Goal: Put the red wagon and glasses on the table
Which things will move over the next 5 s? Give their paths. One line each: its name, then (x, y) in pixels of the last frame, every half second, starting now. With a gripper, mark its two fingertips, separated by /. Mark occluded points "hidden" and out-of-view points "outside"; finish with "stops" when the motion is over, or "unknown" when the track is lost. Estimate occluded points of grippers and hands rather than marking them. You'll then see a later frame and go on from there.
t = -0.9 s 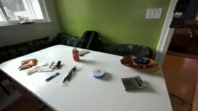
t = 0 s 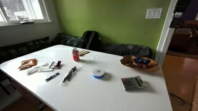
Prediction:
gripper: (171, 28)/(172, 27) (158, 30)/(153, 28) (160, 43)/(151, 44) (164, 47)/(154, 49) (164, 45)/(154, 48) (162, 40)/(156, 47) (158, 43)/(153, 50) (152, 46)/(149, 52) (144, 55)/(142, 59) (144, 54)/(143, 59) (143, 57)/(140, 61)

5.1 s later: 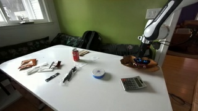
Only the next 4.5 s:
blue mirrored sunglasses: (142, 61) (141, 60) (140, 58) (138, 54) (126, 51) (117, 62) (111, 70) (100, 80) (95, 84) (92, 84)
red toy wagon: (140, 65) (140, 63) (139, 62) (138, 58) (126, 57) (119, 69) (112, 77) (101, 87) (97, 90) (97, 89)
gripper: (142, 57)/(140, 61) (139, 60)/(138, 62) (139, 61)/(138, 61) (137, 55)/(137, 55) (123, 53)/(123, 53) (116, 65)/(116, 65) (110, 72)/(110, 72) (99, 82)/(99, 83) (94, 82)/(92, 85) (90, 63)/(84, 68)

